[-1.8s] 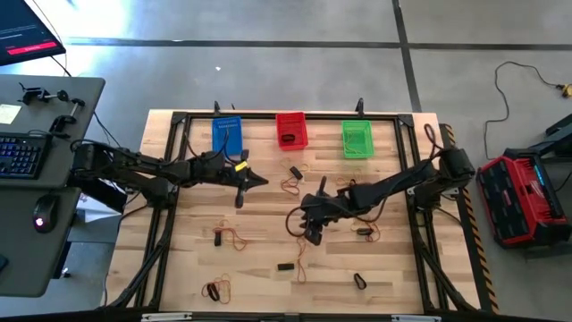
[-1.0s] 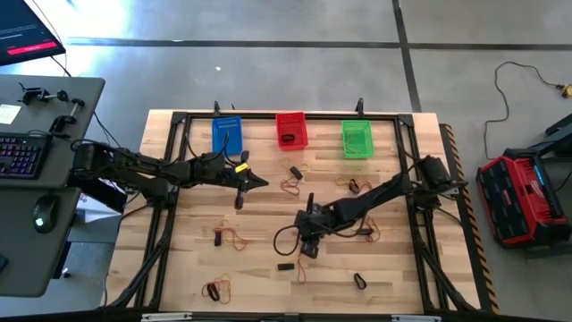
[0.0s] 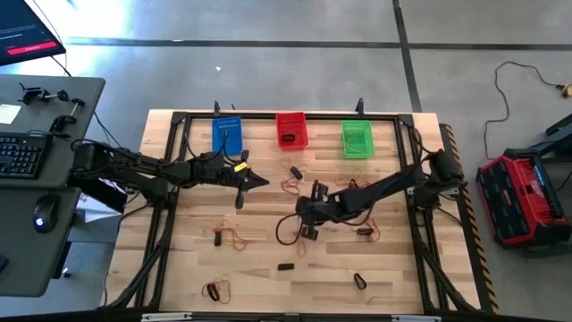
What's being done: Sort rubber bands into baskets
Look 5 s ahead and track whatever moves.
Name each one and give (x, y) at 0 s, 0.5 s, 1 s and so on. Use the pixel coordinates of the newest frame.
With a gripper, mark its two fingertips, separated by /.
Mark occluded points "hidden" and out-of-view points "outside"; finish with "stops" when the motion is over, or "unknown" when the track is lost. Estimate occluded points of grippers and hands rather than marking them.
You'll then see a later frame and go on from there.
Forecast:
red rubber band: (300, 236) (291, 211) (284, 199) (283, 196) (281, 196) (279, 189) (264, 165) (248, 145) hidden hidden hidden
robot's left gripper: (269, 183)/(269, 183) (269, 188)/(269, 190) (272, 183)/(272, 193) (285, 182)/(285, 195) (284, 185)/(284, 190) (282, 179)/(282, 179) (266, 154)/(266, 154) (239, 130)/(239, 130) (230, 122)/(230, 122) (229, 118)/(229, 118) (226, 117)/(226, 117)
robot's right gripper: (300, 209)/(300, 209) (291, 191)/(291, 191) (282, 188)/(282, 188) (280, 184)/(280, 184) (280, 183)/(280, 183) (282, 177)/(283, 175) (288, 168)/(291, 162) (294, 165)/(294, 164) stops

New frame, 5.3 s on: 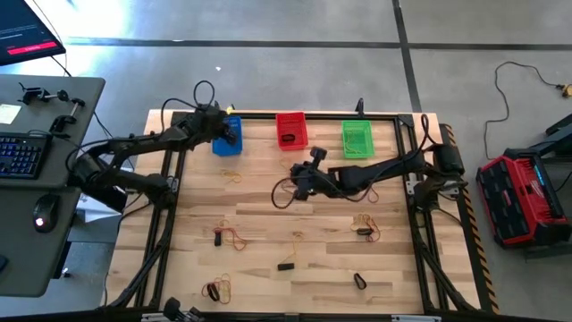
robot's left gripper: (230, 125)/(230, 125) (230, 132)/(230, 132) (224, 133)/(225, 133) (229, 136)/(229, 136) (229, 137)/(229, 137) (231, 136)/(233, 139) (230, 127)/(231, 128) (248, 131)/(248, 131) (260, 150)/(260, 150) (262, 157)/(262, 157) (263, 159)/(263, 159)
robot's right gripper: (296, 164)/(296, 164) (301, 156)/(301, 156) (300, 160)/(300, 160) (298, 165)/(298, 165) (298, 166)/(298, 166) (298, 166)/(298, 166) (297, 166)/(297, 166) (298, 169)/(298, 169) (316, 200)/(316, 200) (339, 247)/(340, 246) (355, 271)/(360, 265)

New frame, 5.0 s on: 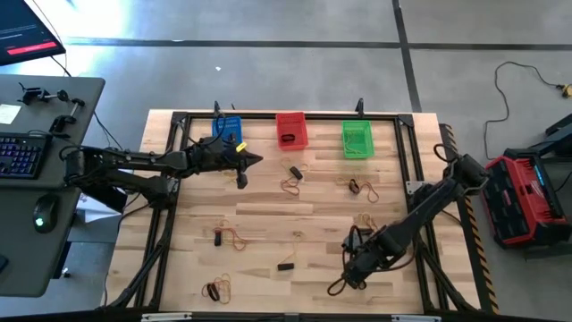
black rubber band: (359, 281) (359, 281) (359, 281) hidden hidden hidden hidden hidden hidden hidden (290, 129)
robot's left gripper: (263, 159)/(263, 159) (265, 176)/(265, 176) (265, 175)/(265, 176) (265, 175)/(265, 175) (265, 175)/(265, 175) (264, 175)/(264, 175) (263, 177)/(263, 177) stops
robot's right gripper: (355, 271)/(360, 265) (357, 278)/(362, 273) (358, 277)/(362, 273) (359, 274)/(359, 274) (353, 248)/(353, 248) (320, 178)/(320, 178) (300, 134)/(300, 134) (299, 130)/(299, 130) stops

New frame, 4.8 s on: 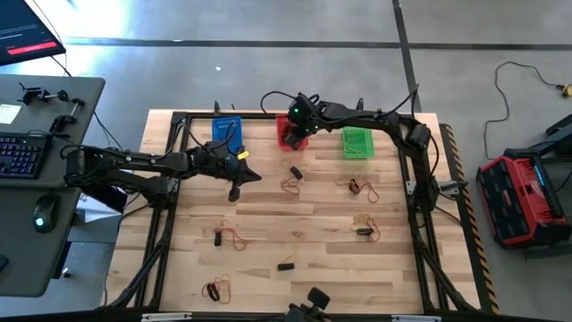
yellow rubber band: hidden hidden hidden hidden hidden hidden (251, 180) (265, 183) (271, 188) (276, 190) (281, 190)
robot's left gripper: (261, 179)/(261, 179) (256, 178)/(256, 178) (247, 178)/(247, 178) (237, 175)/(238, 177) (231, 170)/(232, 178) (233, 176)/(233, 178) (248, 179)/(248, 179) (266, 178)/(266, 178) (273, 183)/(273, 183) (277, 185)/(277, 185) (281, 187)/(281, 187)
robot's right gripper: (293, 134)/(295, 131) (293, 131)/(293, 131) (297, 147)/(297, 147) (299, 155)/(299, 155) (299, 155)/(299, 155) (299, 155)/(299, 155) (297, 163)/(297, 163) (297, 179)/(297, 178) (285, 186)/(287, 178) (278, 185)/(280, 177) (281, 182)/(281, 181)

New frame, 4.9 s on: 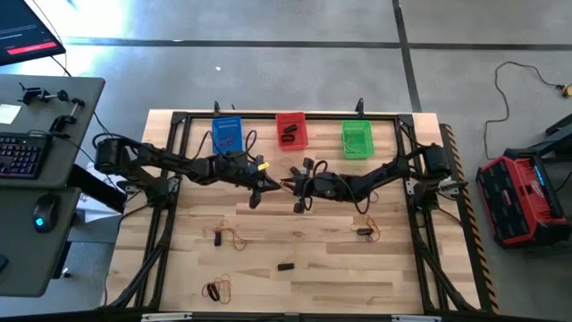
yellow rubber band: (281, 191) (283, 190) (292, 174) (330, 144) hidden hidden hidden hidden hidden hidden hidden
robot's left gripper: (281, 187)/(281, 187) (281, 183)/(280, 186) (278, 178)/(278, 184) stops
robot's right gripper: (281, 182)/(281, 181) (284, 179)/(284, 179) (296, 163)/(296, 163) (327, 128)/(327, 128) (357, 121)/(357, 121) (361, 128)/(361, 128) (364, 126)/(364, 126) (366, 124)/(366, 124) (372, 126)/(372, 126) (359, 131)/(359, 131) (353, 136)/(353, 136)

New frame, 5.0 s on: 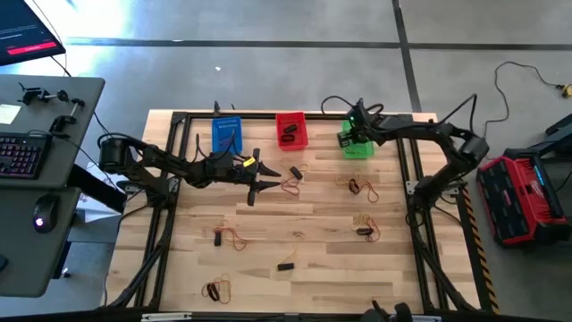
robot's right gripper: (353, 136)/(353, 136) (351, 135)/(356, 133) (345, 136)/(348, 134) (342, 169)/(342, 169) (360, 223)/(360, 222) (371, 228)/(374, 226) (371, 228)/(375, 225) (371, 230)/(373, 229) (370, 226)/(370, 226) (365, 210)/(365, 210) (354, 191)/(354, 191)

